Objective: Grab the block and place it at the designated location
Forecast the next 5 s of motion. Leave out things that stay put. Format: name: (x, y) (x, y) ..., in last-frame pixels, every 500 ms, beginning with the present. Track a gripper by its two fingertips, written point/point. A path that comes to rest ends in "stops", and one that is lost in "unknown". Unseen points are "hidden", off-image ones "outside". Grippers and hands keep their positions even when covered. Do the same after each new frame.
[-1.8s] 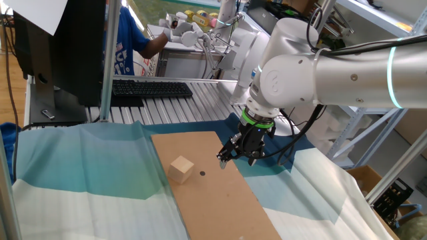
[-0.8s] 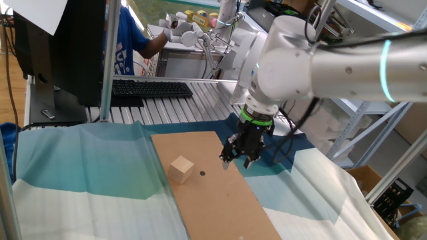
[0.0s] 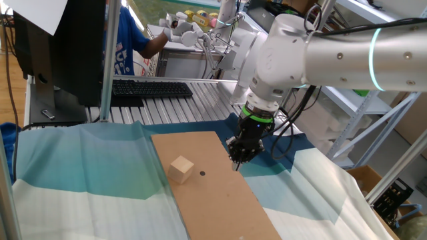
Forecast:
black two-finger gripper: (234, 170)/(237, 170) (234, 169)/(236, 169) (231, 168)/(234, 169) (221, 161)/(223, 162) (214, 157)/(217, 157) (208, 152)/(210, 153) stops

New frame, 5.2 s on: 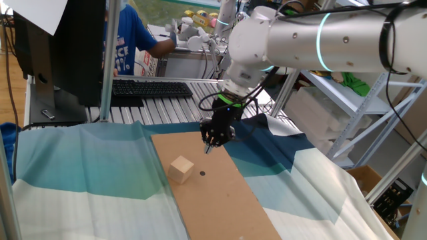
black two-finger gripper: (205, 153)/(207, 153) (205, 152)/(207, 152) (203, 149)/(205, 149) (193, 145)/(195, 145) (187, 140)/(189, 141) (185, 139)/(191, 143) (183, 141)/(189, 145) (180, 143)/(192, 150) (177, 146)/(193, 157) (176, 151)/(192, 163) (174, 152)/(193, 166)

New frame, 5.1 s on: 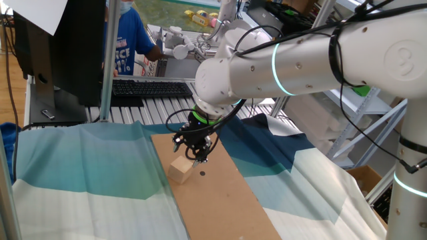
black two-finger gripper: (174, 152)/(193, 167) (173, 152)/(193, 168) (173, 153)/(193, 169) (173, 154)/(194, 169) (173, 155)/(194, 167) (173, 157)/(192, 166) (172, 156)/(194, 167) (169, 157)/(191, 167) (169, 158)/(191, 167) (170, 160)/(191, 170) (171, 164)/(191, 175)

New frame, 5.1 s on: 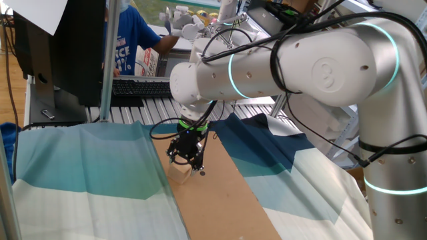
wooden block: (181, 170) (181, 170) (181, 171) (183, 169) (185, 163) (189, 160) (193, 157) (195, 156) (198, 157) (201, 158) (202, 160)
black two-finger gripper: (171, 165)/(191, 175) (171, 165)/(190, 175) (172, 166)/(189, 175) (173, 165)/(192, 171) (175, 161)/(195, 164) (179, 159)/(199, 160) (183, 158)/(203, 156) (185, 158)/(205, 154) (189, 159)/(208, 154) (192, 160)/(211, 155) (194, 162)/(212, 156)

